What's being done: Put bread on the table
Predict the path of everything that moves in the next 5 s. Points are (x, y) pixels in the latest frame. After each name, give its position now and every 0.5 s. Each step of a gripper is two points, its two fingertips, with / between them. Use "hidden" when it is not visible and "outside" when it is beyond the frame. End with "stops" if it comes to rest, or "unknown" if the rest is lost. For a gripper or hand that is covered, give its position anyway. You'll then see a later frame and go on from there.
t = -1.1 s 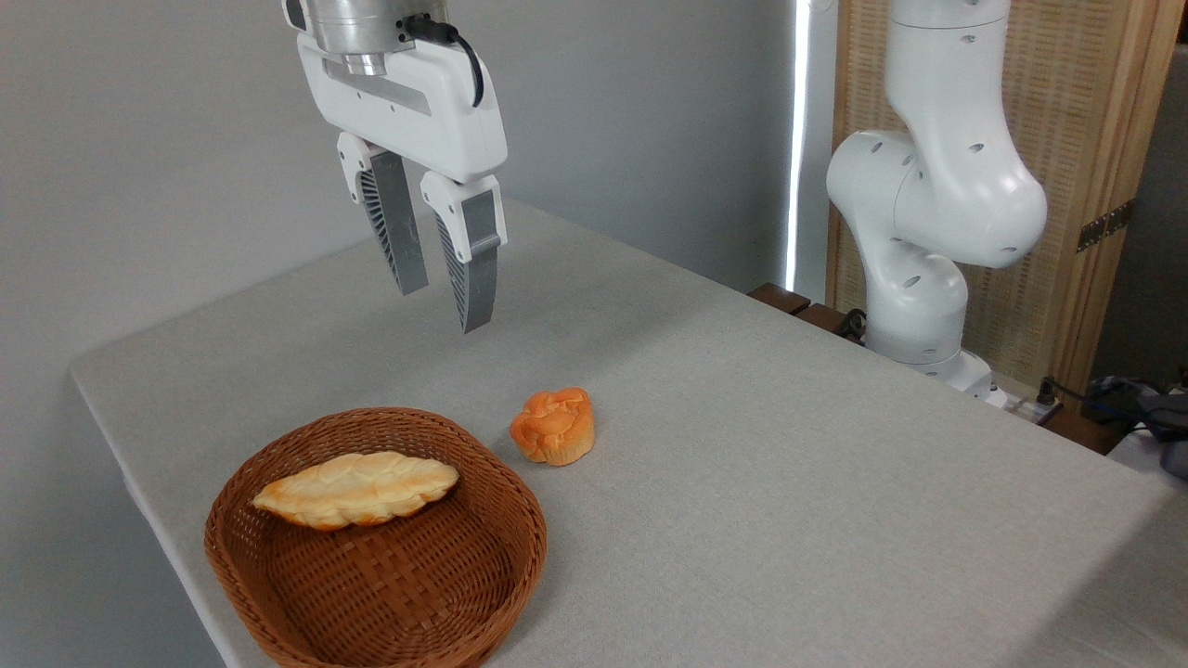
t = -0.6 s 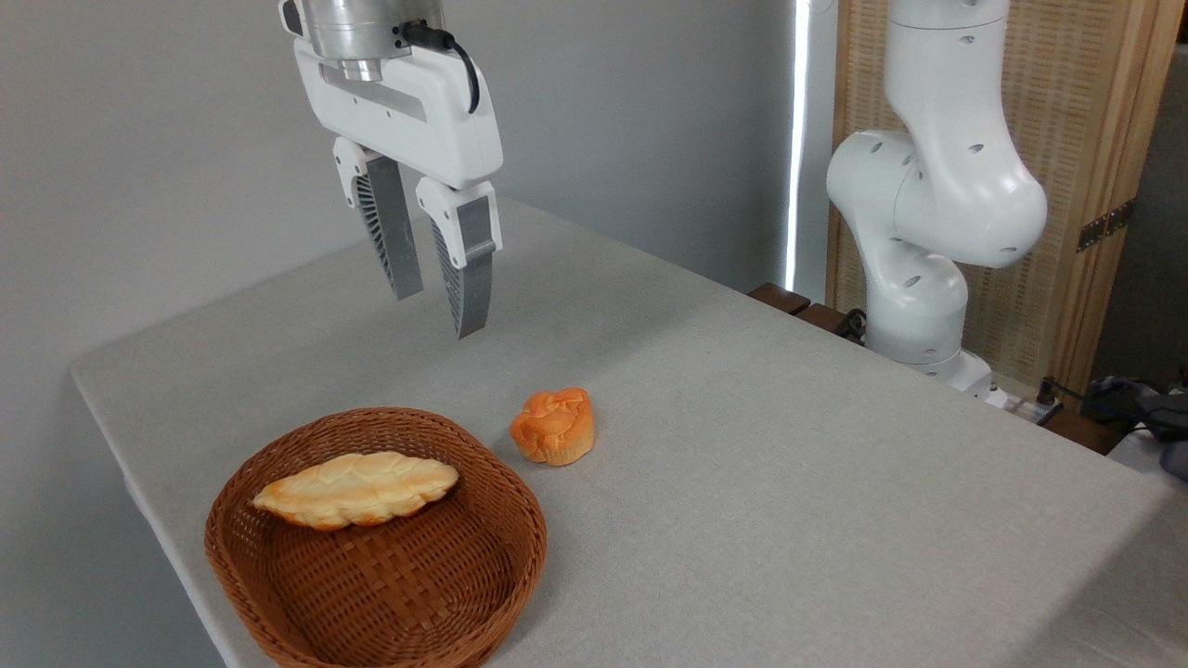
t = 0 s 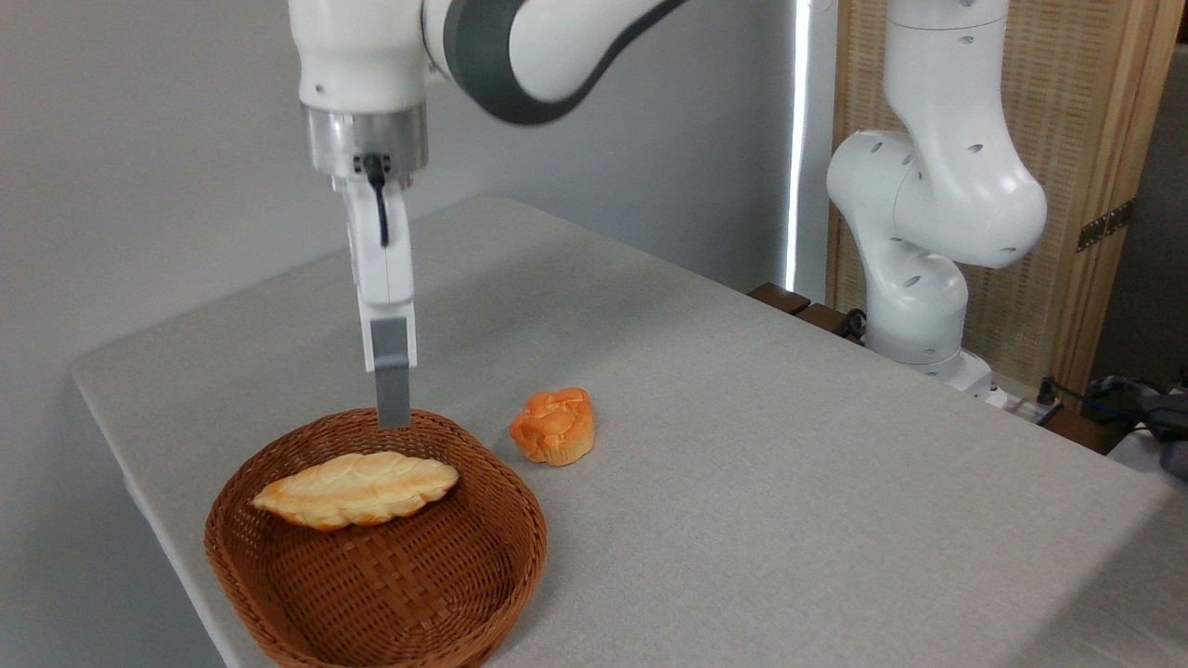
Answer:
long braided bread loaf: (356, 490) (356, 490) (356, 490) (356, 490) (356, 490) (347, 479) (393, 403) (601, 338) (635, 373) (726, 455) (767, 477)
white gripper with gray fingers: (390, 377)/(393, 427) (371, 438)/(368, 488) (368, 462)/(364, 510) (366, 473)/(360, 510) (366, 475)/(362, 508) (355, 456)/(350, 488) (403, 379)/(407, 409) (596, 302)/(626, 340) (616, 338)/(668, 380) (611, 338)/(670, 380) (499, 297)/(570, 341)

